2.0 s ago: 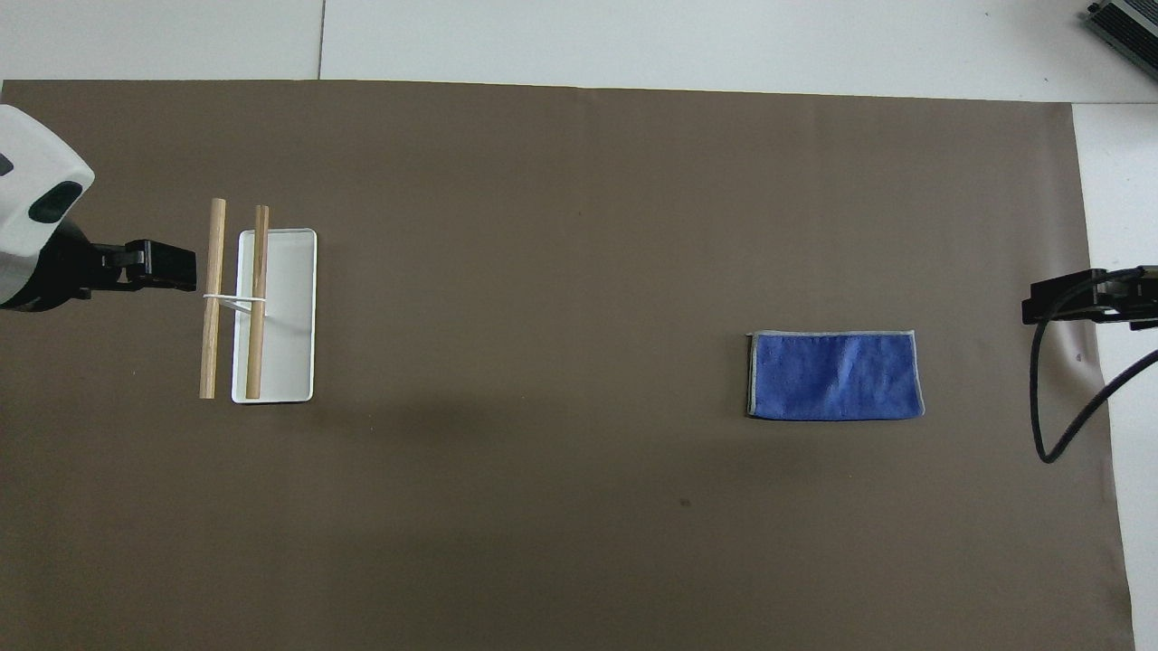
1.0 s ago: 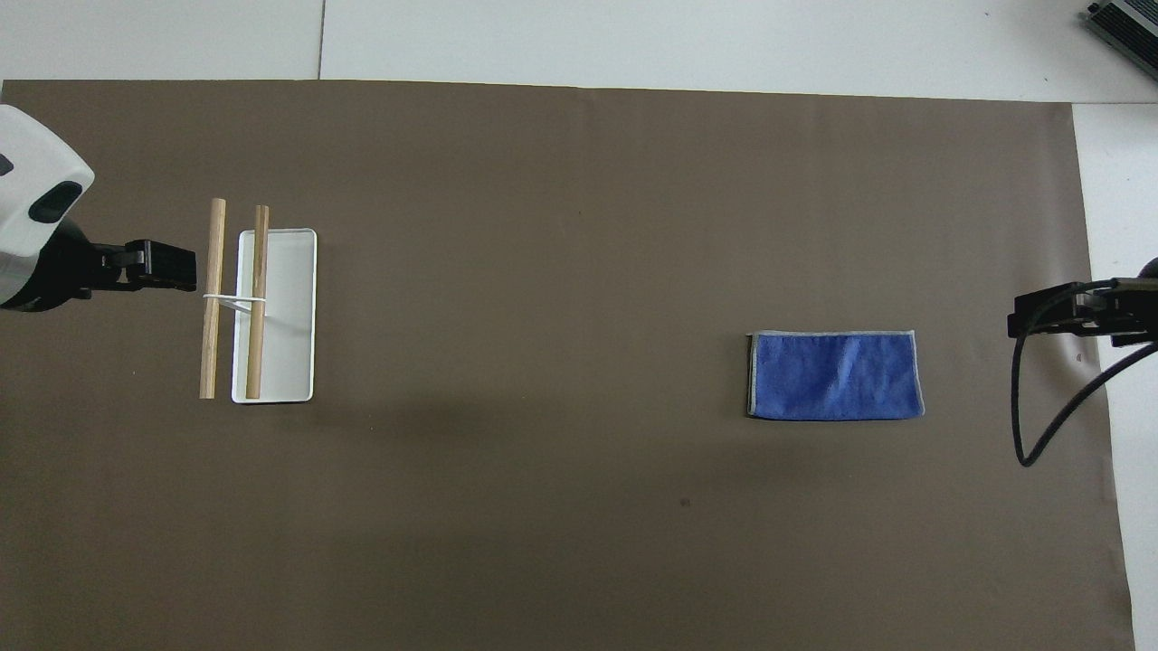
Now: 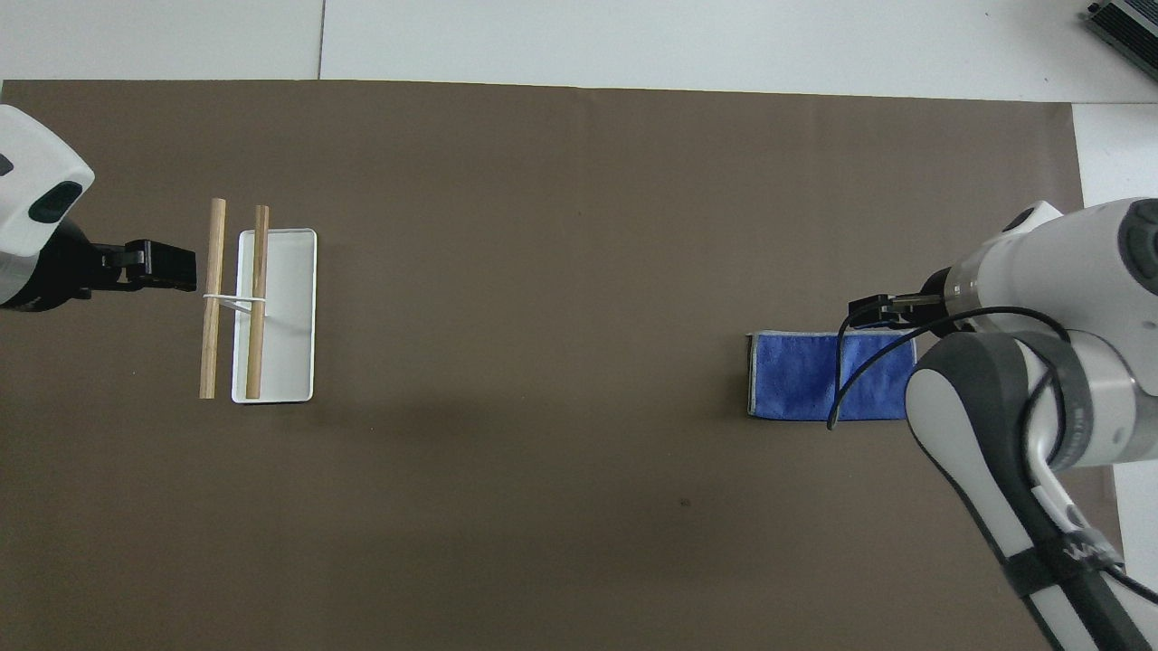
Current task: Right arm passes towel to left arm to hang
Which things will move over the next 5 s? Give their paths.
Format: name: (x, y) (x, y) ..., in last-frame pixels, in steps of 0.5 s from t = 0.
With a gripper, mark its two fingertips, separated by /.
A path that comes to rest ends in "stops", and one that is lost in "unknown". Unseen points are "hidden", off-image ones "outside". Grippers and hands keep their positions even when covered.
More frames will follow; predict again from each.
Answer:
blue towel: (834, 374) (834, 374) (834, 374) (829, 369) (815, 355) (771, 319) (704, 293) (652, 287) (528, 277) stops
robot's left gripper: (192, 283)/(93, 291) (192, 283)/(93, 291) (192, 283)/(93, 291) (192, 283)/(93, 291) (192, 283)/(93, 291) (192, 283)/(93, 291) (192, 283)/(93, 291) (237, 292)/(141, 301) (379, 244)/(317, 303) (438, 225)/(423, 305) (469, 218)/(464, 297)
robot's right gripper: (909, 330)/(840, 331) (883, 368)/(821, 368) (879, 377)/(821, 377) (835, 374)/(825, 373) (835, 348)/(832, 348) (782, 312)/(779, 311) (712, 281)/(710, 279) (631, 251)/(629, 248) (572, 256)/(571, 253) stops

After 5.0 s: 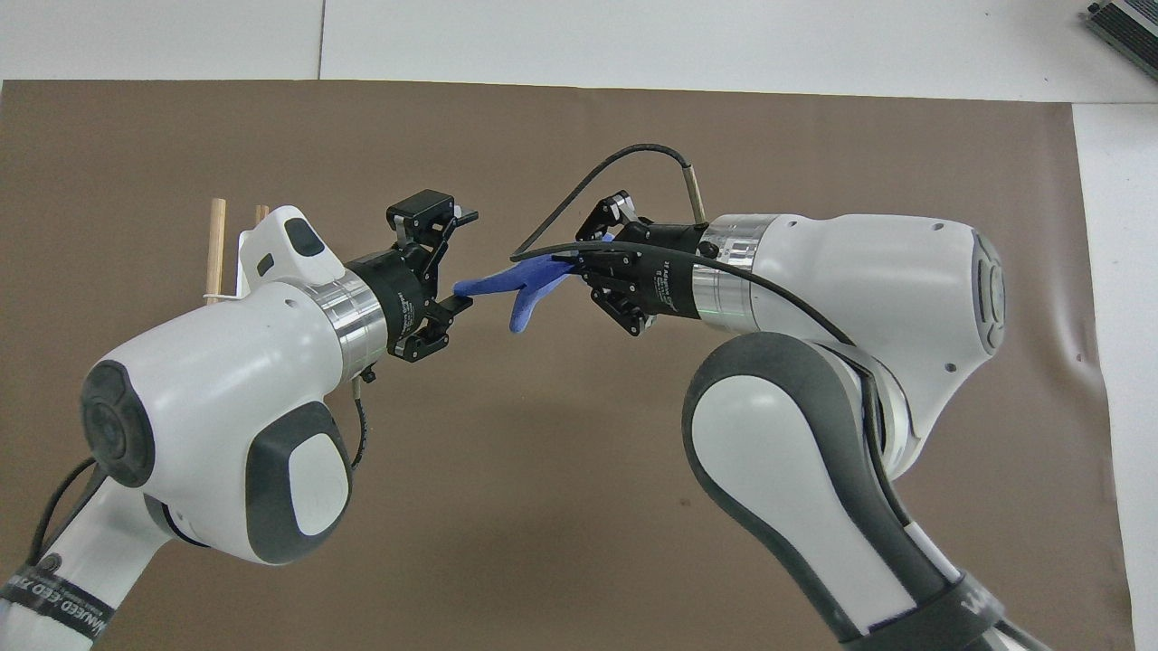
blue towel: (527, 282) (525, 279) (506, 270) (389, 271) (312, 247) (264, 239) (243, 246) (244, 250) (243, 253) (255, 251) (255, 251)
robot's left gripper: (471, 217)/(467, 296) (481, 233)/(479, 278) (466, 246)/(466, 248) (359, 207)/(359, 208) (215, 188)/(216, 190) (159, 199)/(160, 201) (119, 226)/(120, 228) (139, 267)/(140, 269) (114, 255)/(132, 299) (76, 177)/(102, 258) (60, 186)/(33, 275)
robot's right gripper: (568, 264)/(567, 261) (568, 264)/(567, 261) (567, 266)/(566, 263) (612, 290)/(593, 253) (760, 275)/(692, 243) (886, 280)/(806, 257) (985, 292)/(898, 271) (1101, 313)/(1004, 294) (1108, 321)/(1009, 303) stops

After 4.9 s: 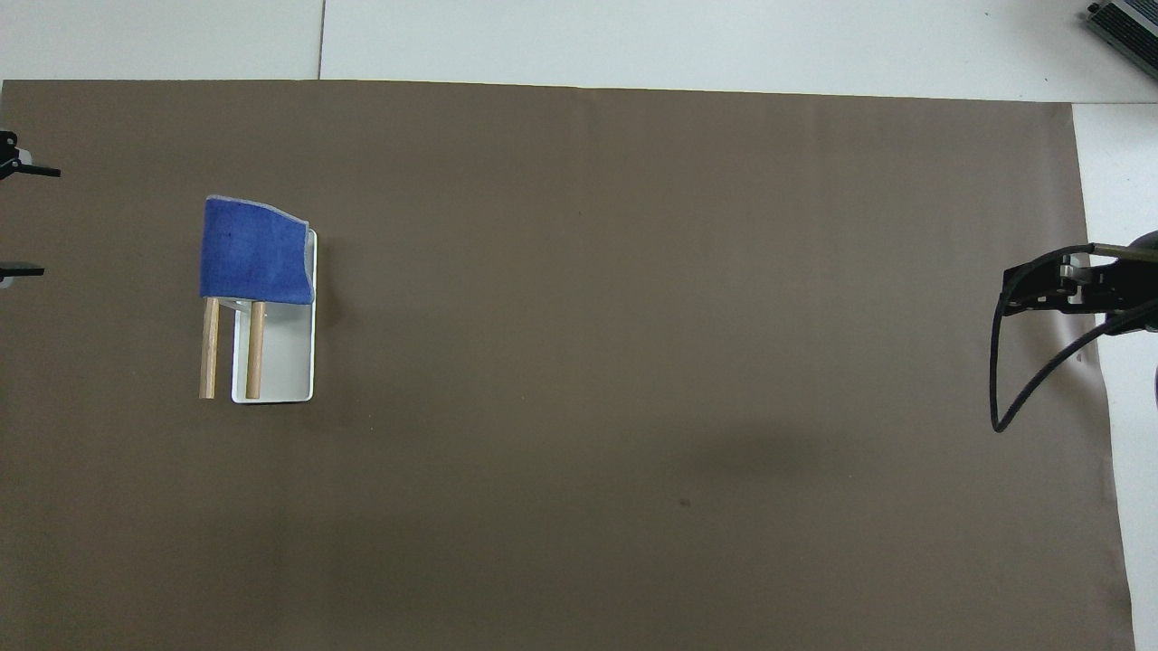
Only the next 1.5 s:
robot's left gripper: (50, 178)/(35, 268) (109, 235)/(23, 289) (85, 266)/outside (90, 298)/outside

